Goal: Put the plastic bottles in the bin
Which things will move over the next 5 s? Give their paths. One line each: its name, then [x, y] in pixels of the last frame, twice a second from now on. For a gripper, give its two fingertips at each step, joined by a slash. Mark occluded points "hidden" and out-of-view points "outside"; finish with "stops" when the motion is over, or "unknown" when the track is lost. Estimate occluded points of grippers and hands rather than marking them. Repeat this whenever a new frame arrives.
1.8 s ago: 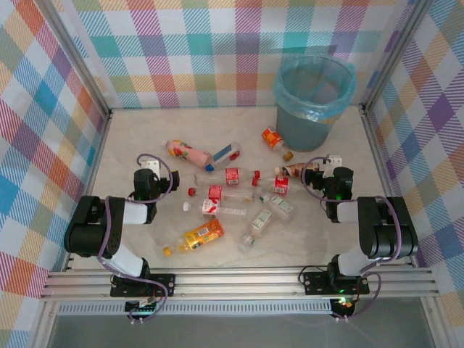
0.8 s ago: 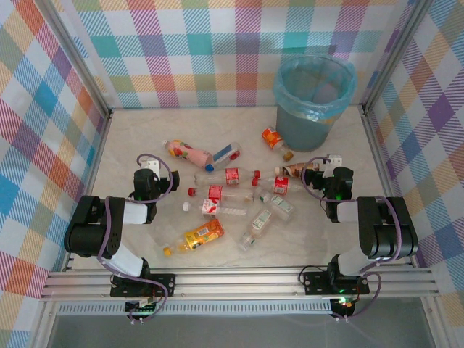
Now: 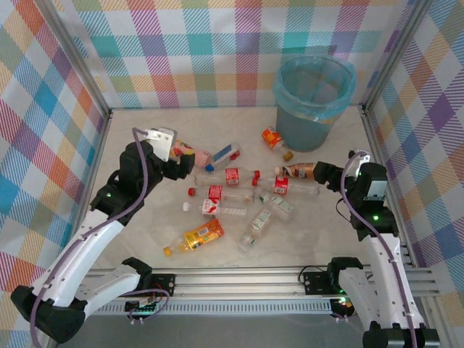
orange juice bottle with yellow cap: [196, 237] [196, 237] [196, 237] [196, 237] [196, 237] [200, 228] [211, 206] [221, 188] [225, 183] [229, 170] [248, 132]
robot's left gripper: [162, 143]/[190, 152] [175, 217]/[182, 242] [177, 231]/[182, 257] [179, 229]/[185, 252] [182, 229]/[187, 251] [184, 232]/[187, 248] [187, 208]/[194, 223] [211, 195]/[218, 208] [217, 194]/[223, 207] [219, 190]/[226, 204] [212, 165]/[226, 189]
robot's right gripper: [319, 163]/[338, 169] [272, 187]/[285, 181] [257, 195]/[272, 186] [260, 191]/[277, 180] [261, 190]/[279, 178] [264, 189]/[282, 177] [264, 178]/[281, 164] [239, 178]/[248, 161] [225, 180]/[234, 164] [226, 167]/[233, 157] [243, 116]/[256, 105]

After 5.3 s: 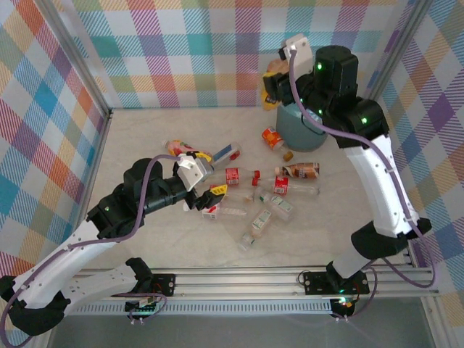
orange juice bottle with yellow cap: [274, 86] [291, 72] [297, 80] [305, 90] hidden hidden hidden hidden [310, 114] stops
small orange-label bottle with gold cap: [276, 143] [276, 143] [276, 143] [276, 143] [275, 143] [271, 147] [268, 153] [267, 159] stops
robot's left gripper: [211, 160]/[226, 185] [215, 161]/[230, 185] [211, 159]/[227, 180] [213, 161]/[228, 181] [214, 162]/[230, 181] [210, 162]/[227, 179] [201, 170]/[217, 189] [206, 186]/[209, 211] [211, 196]/[213, 218] [212, 203]/[213, 223] [210, 210]/[210, 226]
robot's right gripper: [269, 74]/[285, 65] [281, 49]/[297, 44] [285, 66]/[300, 63] [293, 83]/[307, 82] [293, 85]/[312, 86] [285, 84]/[304, 85] [295, 63]/[318, 64] [277, 132]/[297, 128] [280, 159]/[297, 153] stops

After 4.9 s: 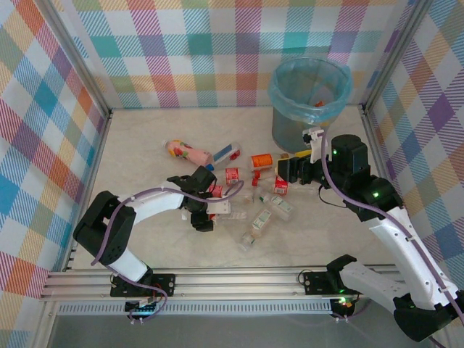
clear bottle with red-and-white label: [215, 214] [214, 215] [222, 189] [225, 178] [225, 175] [225, 173] [226, 171] [235, 154] [262, 104] hidden hidden
robot's left gripper: [211, 208]/[211, 226] [209, 211]/[208, 225] [211, 187]/[214, 202] [221, 178]/[225, 193] [220, 177]/[225, 192] [219, 174]/[224, 189] [217, 171]/[224, 189] [209, 161]/[220, 186] [211, 142]/[225, 168] [225, 115]/[243, 131] [225, 120]/[244, 135]
robot's right gripper: [278, 162]/[295, 156] [278, 162]/[295, 155] [274, 160]/[288, 153] [239, 165]/[251, 152] [228, 163]/[243, 149] [225, 168]/[238, 153] [225, 165]/[236, 153] [234, 150]/[247, 139] [265, 90]/[286, 77] [290, 50]/[313, 43] [280, 77]/[300, 71]

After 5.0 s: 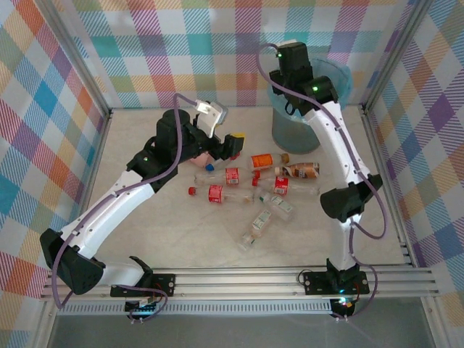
clear cola bottle with red cap: [223, 194] [223, 194] [223, 194] [223, 194] [223, 194] [223, 194] [223, 194] [223, 194] [217, 197] [217, 183] [219, 164]
bin with blue liner: [307, 103] [306, 104] [306, 108] [306, 112] stops
robot's left gripper: [225, 120]/[244, 135] [227, 132]/[244, 146] [227, 134]/[244, 148] [224, 133]/[242, 146] [223, 133]/[241, 146] [221, 155]/[235, 174] [220, 188]/[221, 212] [218, 186]/[219, 206] [212, 191]/[213, 209] [210, 194]/[210, 208] [213, 158]/[219, 175]
robot's right gripper: [280, 76]/[300, 71] [282, 91]/[301, 90] [282, 95]/[304, 97] [283, 93]/[308, 97] [295, 73]/[322, 79] [300, 92]/[327, 95] [273, 170]/[293, 165] [281, 181]/[301, 175] [279, 180]/[299, 173] [279, 179]/[299, 172] [278, 164]/[298, 153]

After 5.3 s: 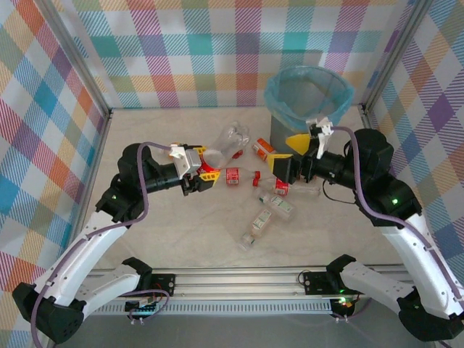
clear cola bottle with red cap: [220, 152] [229, 158] [231, 162] [232, 161] [236, 160] [243, 153] [258, 135] [276, 115] [294, 94] hidden hidden
robot's left gripper: [214, 155]/[220, 172] [224, 164]/[229, 180] [228, 170]/[231, 186] [226, 166]/[231, 187] [217, 157]/[228, 186] [214, 153]/[227, 184] [238, 128]/[254, 155] [255, 117]/[275, 133] [244, 125]/[265, 139] [239, 126]/[261, 140] [239, 126]/[260, 141]
robot's right gripper: [269, 157]/[286, 141] [250, 153]/[263, 136] [238, 156]/[247, 141] [240, 152]/[248, 140] [244, 149]/[254, 138] [248, 144]/[260, 134] [284, 82]/[305, 72] [288, 63]/[308, 58] [280, 79]/[298, 77] [290, 87]/[309, 88] [289, 91]/[312, 94]

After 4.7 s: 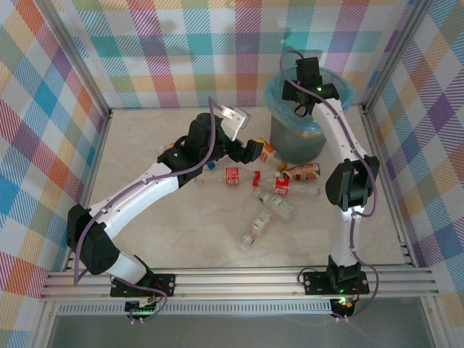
clear cola bottle with red cap: [226, 177] [226, 177] [226, 177] [226, 177] [226, 177] [226, 177] [225, 169] [219, 152] [202, 132] [201, 148] [204, 150]
robot's left gripper: [239, 126]/[260, 141] [238, 126]/[260, 140] [224, 129]/[247, 144] [211, 146]/[226, 166] [210, 163]/[218, 182] [207, 169]/[213, 188] [208, 174]/[211, 185] [202, 151]/[208, 164] [188, 144]/[199, 156] [192, 159]/[201, 171] [199, 164]/[206, 177]
robot's right gripper: [290, 90]/[311, 93] [289, 85]/[312, 89] [294, 70]/[320, 76] [270, 132]/[292, 129] [267, 163]/[285, 160] [266, 162]/[284, 159] [266, 163]/[284, 159] [266, 154]/[284, 149] [259, 133]/[274, 124] [240, 131]/[251, 117] [216, 126]/[225, 114]

